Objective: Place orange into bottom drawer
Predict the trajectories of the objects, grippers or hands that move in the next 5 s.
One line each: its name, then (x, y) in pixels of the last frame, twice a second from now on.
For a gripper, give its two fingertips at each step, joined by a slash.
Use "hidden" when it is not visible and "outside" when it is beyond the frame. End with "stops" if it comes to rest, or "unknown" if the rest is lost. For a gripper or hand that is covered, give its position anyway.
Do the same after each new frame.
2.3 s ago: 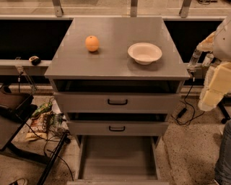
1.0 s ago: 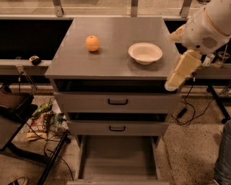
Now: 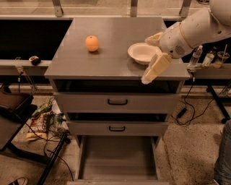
orange: (92, 44) (92, 44) (92, 44) (92, 44) (92, 44) (92, 44) (92, 44) (91, 44) (89, 44) (89, 45) (100, 38)
robot gripper: (144, 81)/(146, 40) (128, 75)/(132, 38) (114, 69)/(122, 35) (105, 62)/(119, 32) (100, 57)/(116, 30) (91, 51)/(108, 28) (86, 50)/(101, 31) (85, 52)/(94, 38) (85, 52)/(92, 40) (85, 52)/(91, 41) (96, 47)/(102, 35)

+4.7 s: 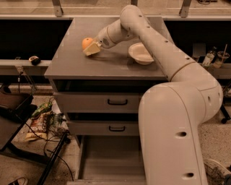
orange: (88, 45) (106, 35) (123, 35) (143, 71) (161, 107) (168, 129) (169, 130) (156, 140) (143, 150) (132, 157) (129, 157)
robot gripper: (85, 52)/(91, 41) (102, 45)/(108, 31) (118, 48)/(125, 31) (137, 85)/(145, 64) (154, 120)/(164, 99) (159, 139)/(170, 121) (160, 139)/(172, 124) (148, 149)/(159, 135) (136, 158)/(146, 146) (125, 165)/(134, 154) (122, 163)/(131, 154)

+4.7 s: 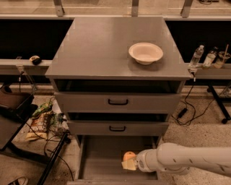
orange: (130, 158) (128, 156) (127, 154) (127, 153) (126, 152) (124, 151) (122, 153) (119, 156) (117, 157) stops
robot gripper: (123, 165)/(132, 155) (122, 162)/(131, 154) (121, 160)/(129, 152) (121, 159)/(129, 151) (120, 157)/(128, 149) (119, 156)/(126, 148) (117, 158)/(124, 149) (114, 161)/(121, 152) (113, 163)/(119, 154) stops

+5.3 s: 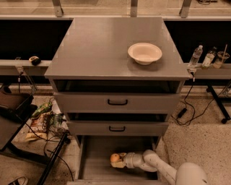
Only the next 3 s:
orange: (115, 158) (115, 162) stops
robot gripper: (112, 164)/(118, 154) (112, 169)/(121, 151) (113, 172)/(122, 150) (116, 173)/(124, 150) (127, 174)/(135, 150) (141, 176)/(151, 150) (156, 177)/(166, 151)

